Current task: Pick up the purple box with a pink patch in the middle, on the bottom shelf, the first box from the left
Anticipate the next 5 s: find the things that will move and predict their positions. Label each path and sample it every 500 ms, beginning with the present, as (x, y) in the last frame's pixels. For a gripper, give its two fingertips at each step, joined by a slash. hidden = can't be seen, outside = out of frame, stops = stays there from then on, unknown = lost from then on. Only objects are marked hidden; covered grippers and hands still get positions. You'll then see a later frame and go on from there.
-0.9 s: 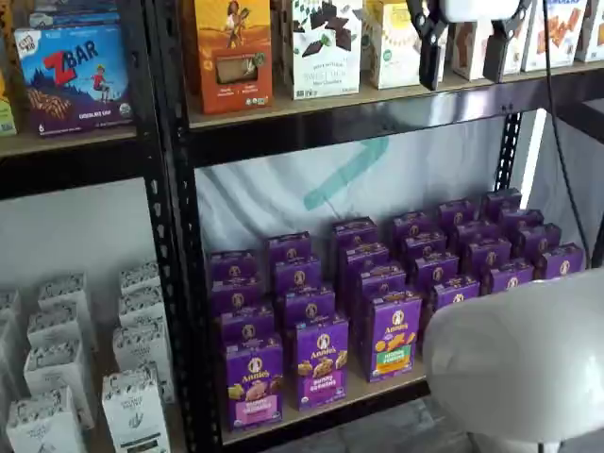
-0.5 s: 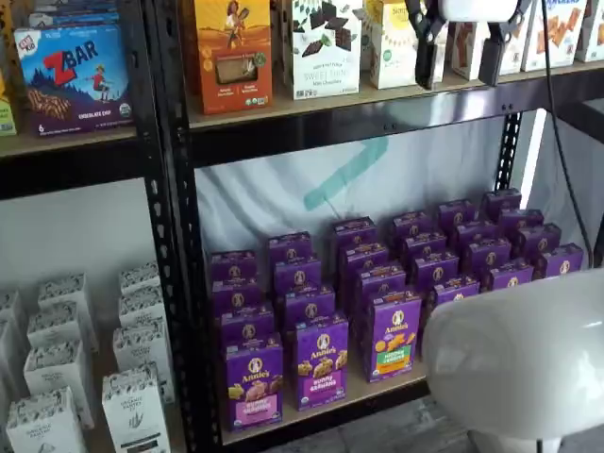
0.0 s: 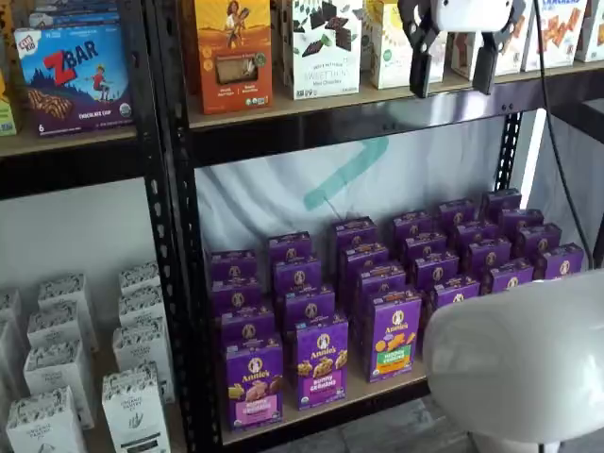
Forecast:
white gripper with black fingers: (422, 98)/(487, 94) (406, 133)/(468, 127) (385, 177)/(444, 171) (369, 218)/(423, 212) (356, 254)/(407, 246) (345, 289)/(394, 281) (331, 314)/(378, 306) (313, 321)/(356, 314) (301, 332)/(341, 324) (294, 348)/(336, 339) (287, 360)/(329, 351)

